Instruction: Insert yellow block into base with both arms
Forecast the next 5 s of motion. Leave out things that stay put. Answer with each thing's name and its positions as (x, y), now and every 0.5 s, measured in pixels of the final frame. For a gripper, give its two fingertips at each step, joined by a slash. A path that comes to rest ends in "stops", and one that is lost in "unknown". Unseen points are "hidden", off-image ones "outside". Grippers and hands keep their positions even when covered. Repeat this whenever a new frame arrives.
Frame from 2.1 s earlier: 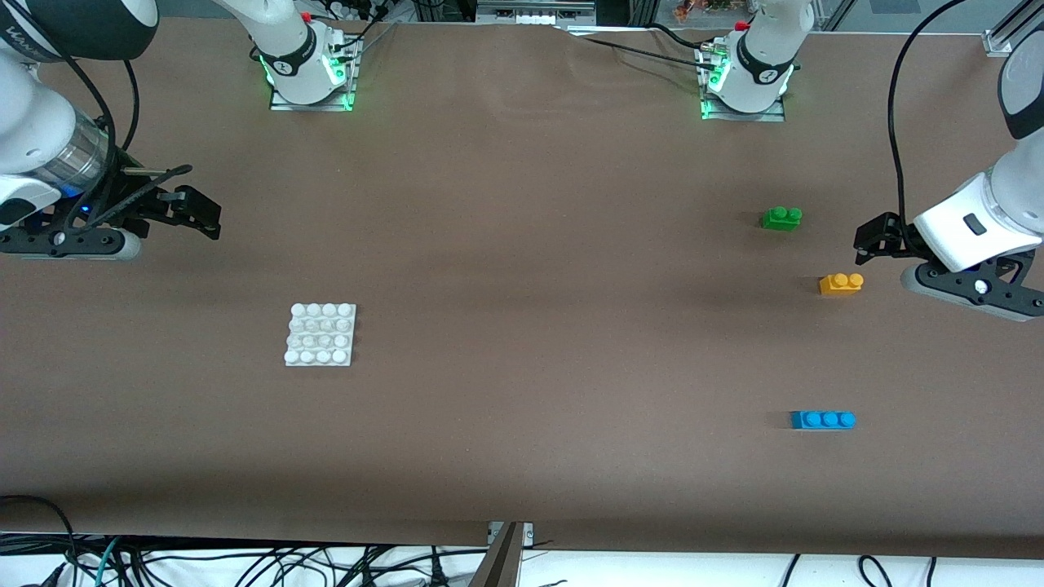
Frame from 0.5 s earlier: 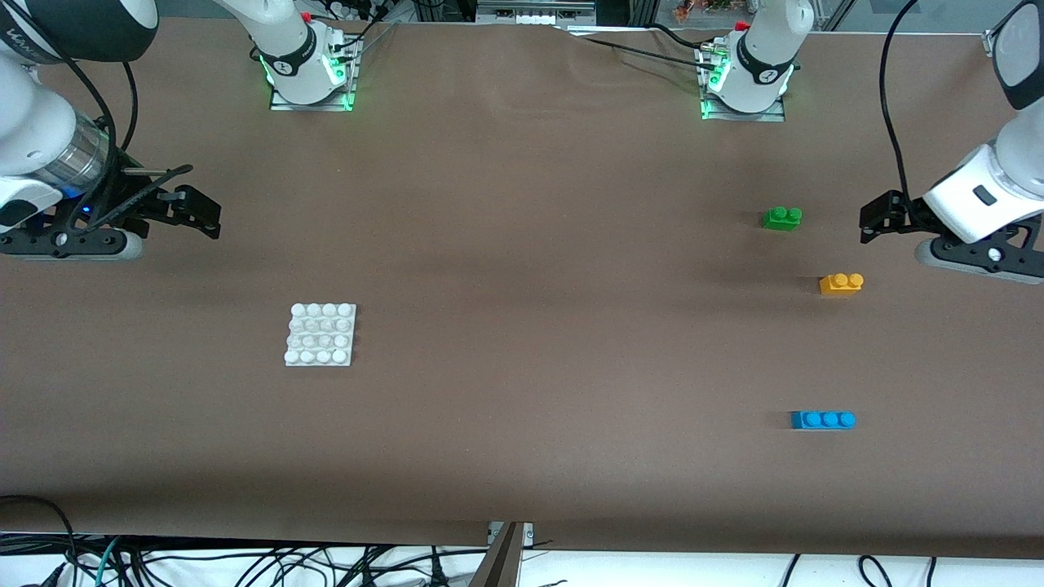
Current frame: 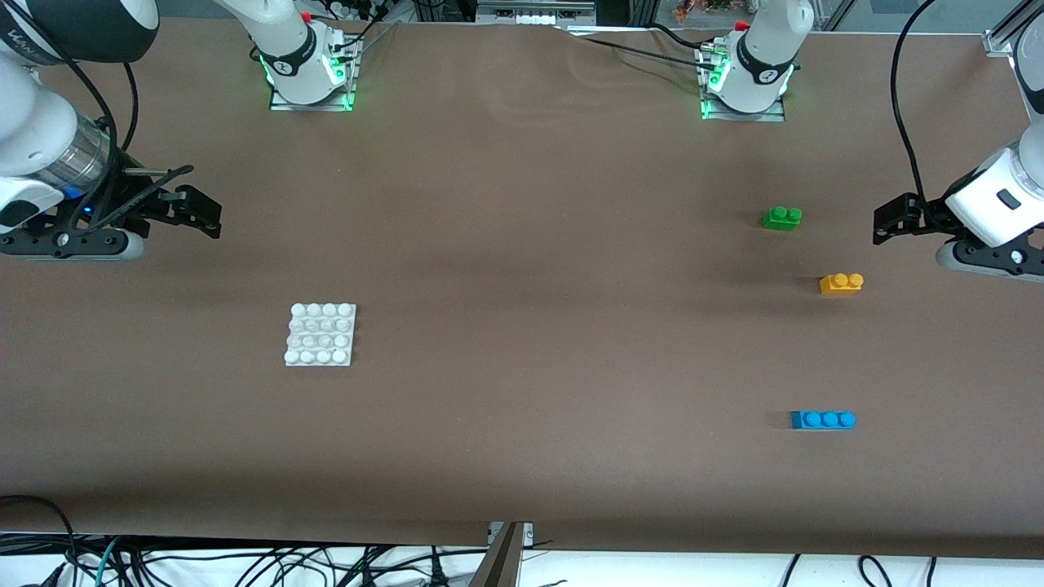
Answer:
robot's right gripper: (149, 232)/(213, 232) (150, 232)/(214, 233) (151, 232)/(215, 233) (160, 241)/(221, 242) (179, 264)/(235, 267) (212, 288)/(263, 291) (245, 321)/(291, 324) (263, 333)/(306, 335) (270, 336)/(311, 338) stops

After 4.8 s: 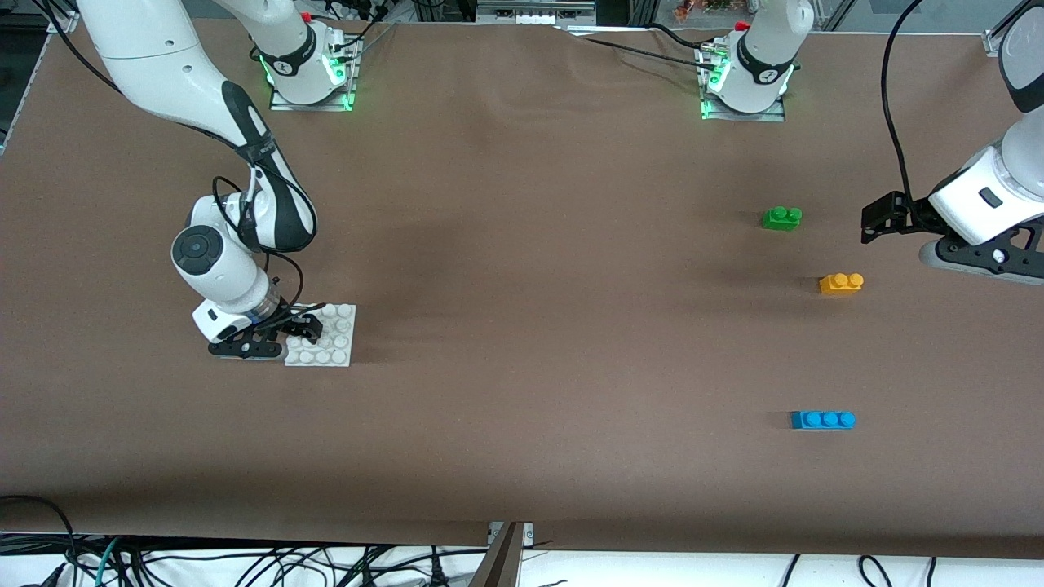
white studded base: (321, 334) (321, 334) (323, 336) (341, 335) (359, 332) (368, 331) (392, 330) (429, 327) (471, 325) (508, 320) (543, 313)
robot's right gripper: (275, 338)/(312, 340) (280, 340)/(316, 342) (287, 341)/(318, 343) (303, 340)/(333, 342) (332, 338)/(363, 337) (336, 338)/(367, 338) (354, 336)/(385, 336) (399, 331)/(429, 332) (443, 329)/(472, 331) (477, 322)/(506, 324) (513, 312)/(541, 316)

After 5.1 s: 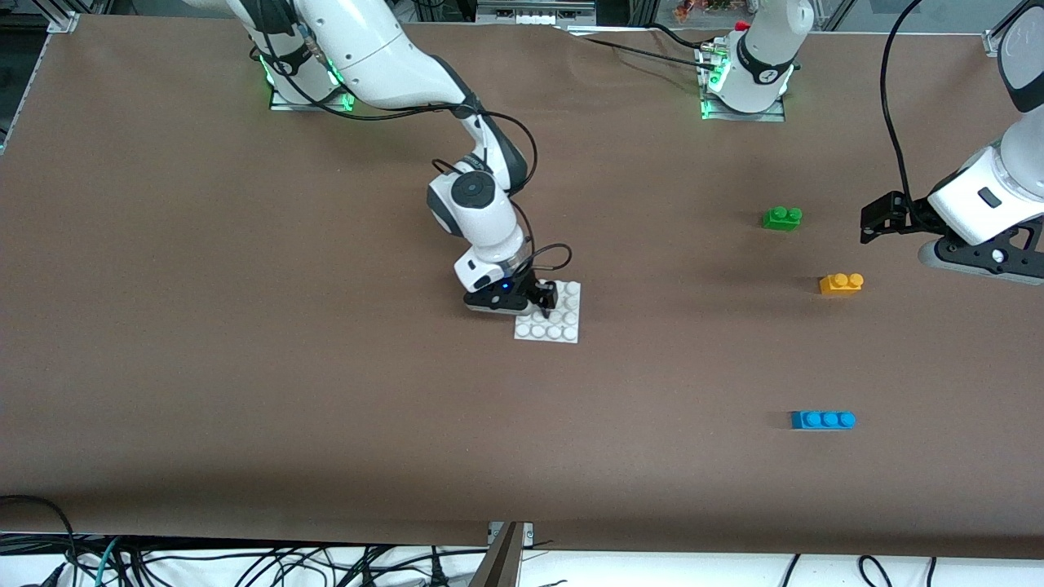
white studded base: (548, 311) (570, 298) stops
robot's left gripper: (865, 238)/(930, 249) (865, 238)/(930, 249) (865, 238)/(930, 249) (865, 238)/(930, 249) (867, 238)/(932, 249) (866, 240)/(931, 251) (862, 261)/(922, 269) (873, 285)/(929, 289) (848, 298)/(898, 302) (844, 296)/(892, 299) (830, 288)/(874, 290)
robot's right gripper: (519, 311)/(547, 314) (541, 299)/(569, 301) (542, 298)/(571, 300) (513, 320)/(552, 328) (448, 329)/(493, 340) (312, 324)/(365, 333) (120, 254)/(178, 262) (71, 200)/(137, 208) (81, 203)/(147, 209) (66, 204)/(134, 212) (62, 211)/(131, 218)

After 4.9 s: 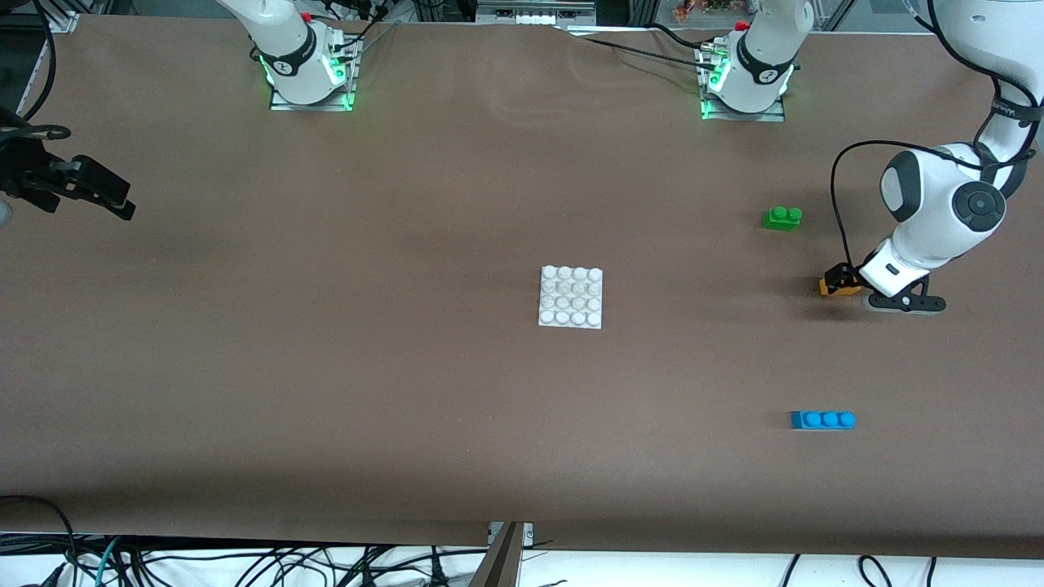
yellow block: (840, 284) (840, 284) (840, 284) (840, 284) (841, 284) (843, 284) (822, 286) (765, 280) (666, 264) (587, 260) (576, 279)
robot's left gripper: (831, 289)/(876, 292) (828, 286)/(869, 288) (830, 286)/(867, 288) (829, 284)/(866, 286) (831, 285)/(862, 286) (833, 282)/(862, 284) (833, 285)/(865, 289) (753, 281)/(787, 284) (646, 256)/(679, 258) (563, 254)/(594, 256) (558, 277)/(587, 280)
robot's right gripper: (61, 208)/(129, 215) (83, 220)/(149, 225) (95, 225)/(160, 231) (100, 229)/(165, 234) (96, 231)/(161, 236) (92, 231)/(157, 236) stops

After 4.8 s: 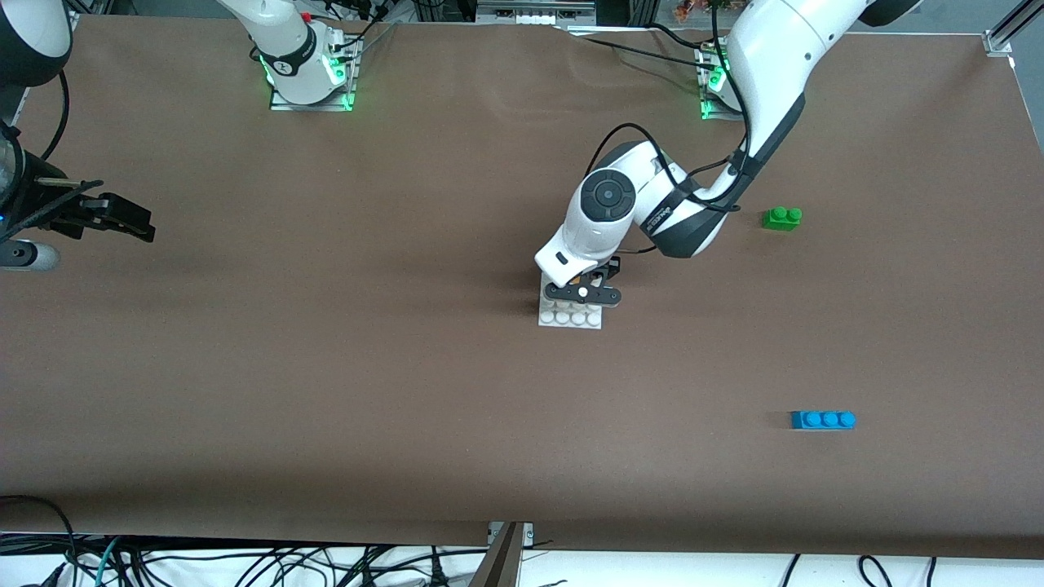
robot's left gripper: (557, 274)/(587, 277) (553, 278)/(581, 281) (555, 282)/(584, 286) (555, 280)/(583, 284) (556, 281)/(585, 284) (562, 284)/(590, 287) (556, 286)/(600, 290) (593, 276)/(646, 274) (655, 289)/(715, 289) (732, 268)/(797, 278) (792, 246)/(855, 256)

